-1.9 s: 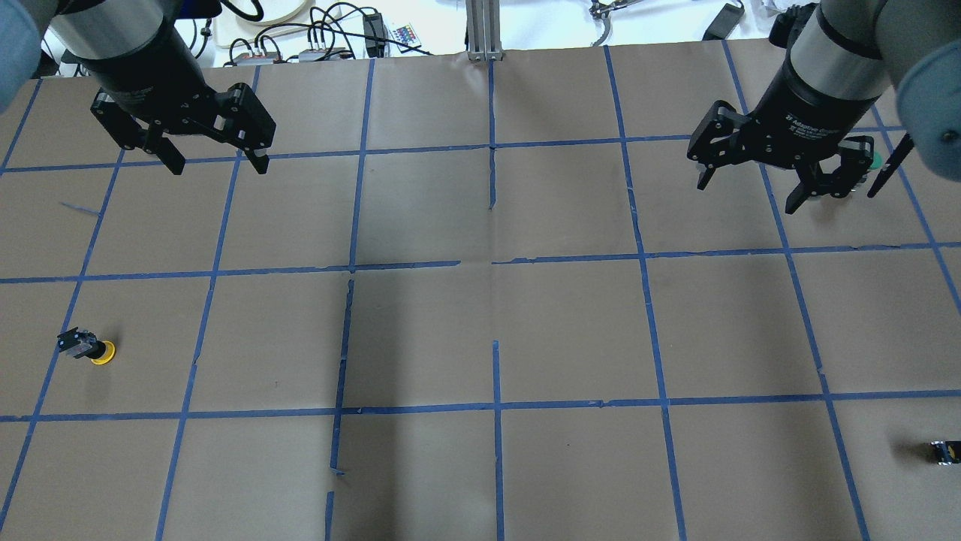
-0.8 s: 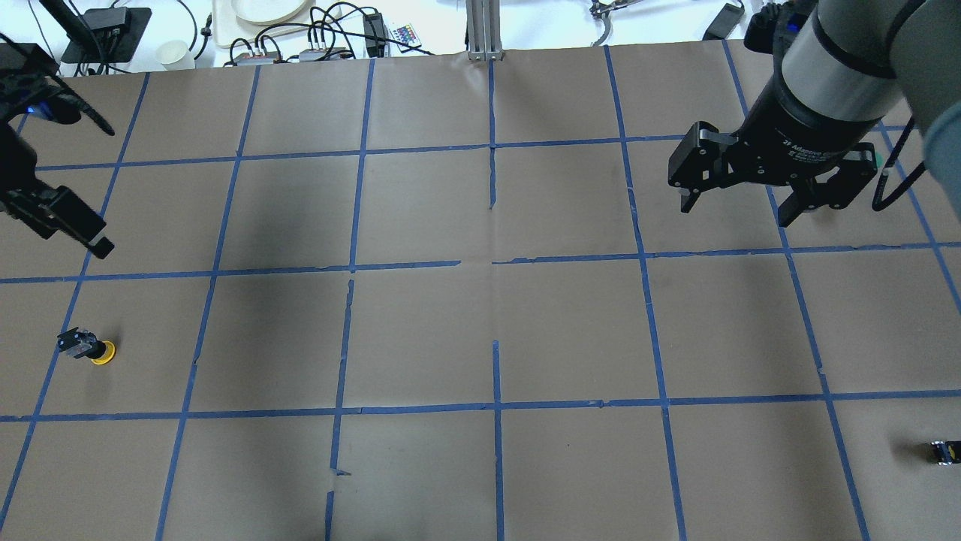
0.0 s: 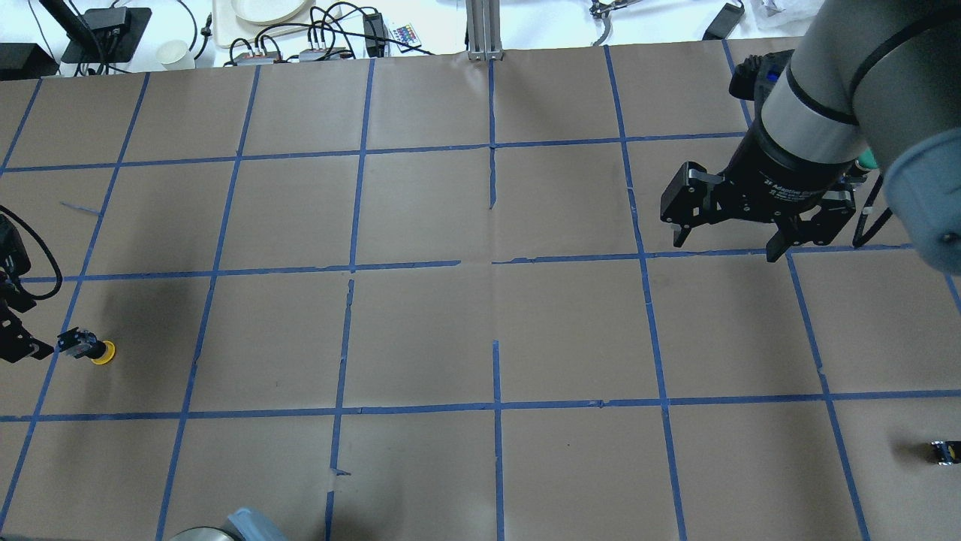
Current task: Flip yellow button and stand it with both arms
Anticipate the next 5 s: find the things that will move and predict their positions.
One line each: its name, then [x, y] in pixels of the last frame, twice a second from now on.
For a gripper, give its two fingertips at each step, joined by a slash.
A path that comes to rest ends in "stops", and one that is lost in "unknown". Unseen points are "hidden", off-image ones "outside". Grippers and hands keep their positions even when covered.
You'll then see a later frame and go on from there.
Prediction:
yellow push button: [86, 347] [86, 347] [86, 347] [86, 347] [86, 347] [87, 345] [94, 340] [164, 322] [275, 287] [347, 241] [418, 194]
robot's left gripper: [30, 307]/[47, 349] [54, 311]/[55, 359] [64, 312]/[65, 360] [67, 320]/[69, 363] [72, 324]/[73, 361] [72, 332]/[73, 350] [84, 323]/[85, 341] [156, 314]/[156, 333] [274, 272]/[275, 295] [363, 194]/[367, 219] [430, 174]/[436, 202]
robot's right gripper: [683, 241]/[768, 255] [682, 244]/[767, 258] [682, 243]/[767, 256] [681, 243]/[766, 257] [681, 242]/[766, 256] [680, 242]/[765, 256] [659, 229]/[739, 256] [612, 194]/[675, 251] [573, 149]/[606, 231] [570, 144]/[590, 225] [529, 154]/[549, 237]

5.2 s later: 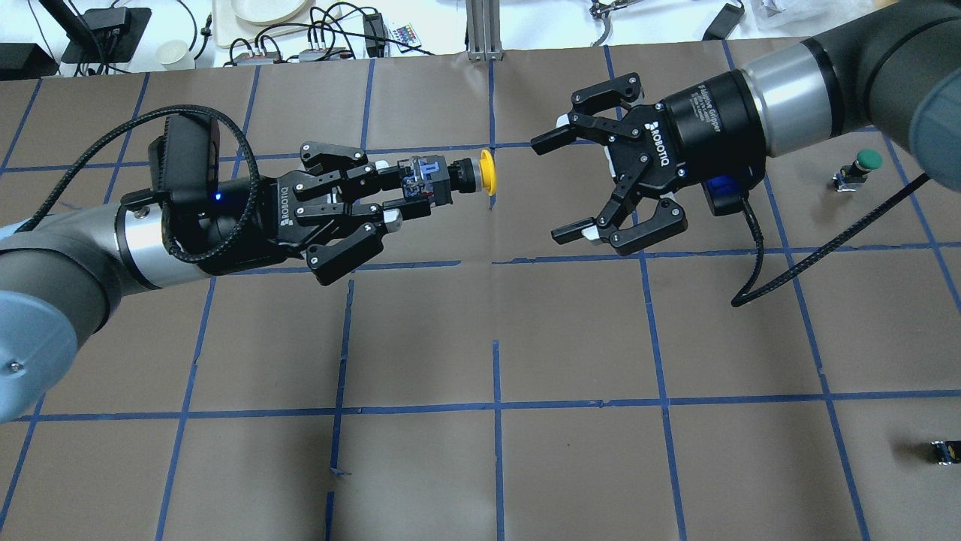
yellow push button: [446, 176] [451, 166] [453, 159] [453, 158] [452, 154] [452, 152] [455, 146] [501, 154] [608, 224] [745, 270] [844, 260]
robot's left gripper: [435, 169]/[442, 197] [436, 164]/[442, 191] [434, 159]/[441, 186] [435, 158]/[441, 185] [434, 155]/[441, 182] [434, 156]/[441, 183] [416, 144]/[430, 211] [379, 169]/[389, 210] [335, 198]/[356, 210] [247, 191]/[289, 196] [254, 184]/[315, 188]
robot's right gripper: [521, 151]/[541, 235] [511, 120]/[526, 207] [497, 123]/[510, 210] [481, 128]/[494, 214] [472, 138]/[479, 192] [473, 137]/[477, 177] [474, 131]/[478, 171] [519, 129]/[526, 170] [611, 204]/[633, 236] [735, 248]/[768, 258] [841, 248]/[865, 238]

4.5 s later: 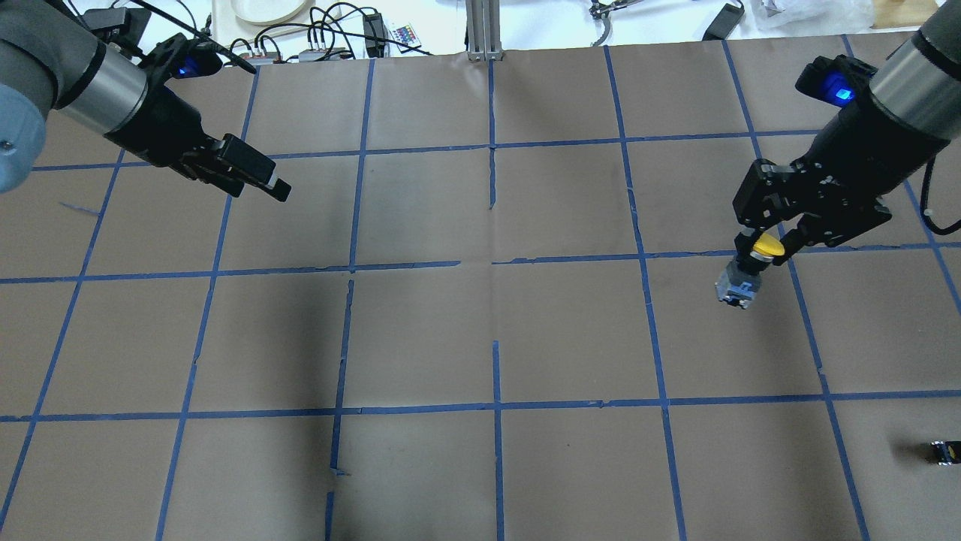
yellow push button: [748, 270] [847, 260] [894, 255] [914, 262] [912, 279] [904, 287] [897, 287] stops
robot's left gripper: [246, 191]/[289, 196] [254, 184]/[316, 188] [211, 194]/[282, 197] [178, 212]/[257, 212] [194, 232]/[273, 232] [211, 216]/[290, 216] [226, 150]/[301, 152] [195, 165]/[272, 168] [192, 192]/[270, 195] [210, 199]/[284, 200] [203, 187]/[279, 188]
robot's right gripper: [738, 249]/[770, 258] [844, 248]/[867, 237] [909, 250]/[918, 227] [932, 266]/[931, 241] [929, 286]/[925, 261] [919, 294]/[914, 270] [916, 296]/[911, 271] [926, 305]/[916, 256] [955, 281]/outside [928, 246]/outside [796, 225]/[878, 228]

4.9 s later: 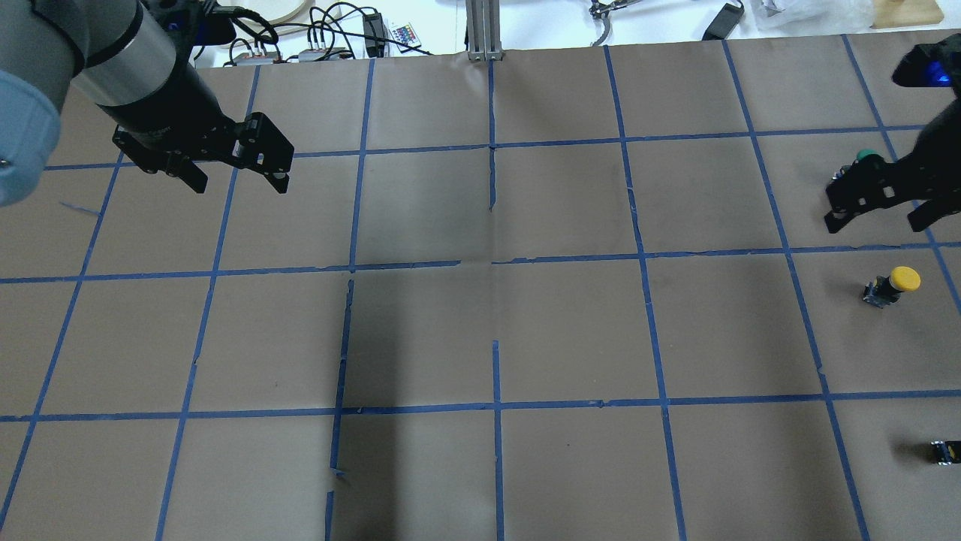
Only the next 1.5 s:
robot's right gripper: [817, 225]/[898, 226] [704, 232]/[787, 244] [661, 239]/[745, 255] [680, 230]/[768, 243]

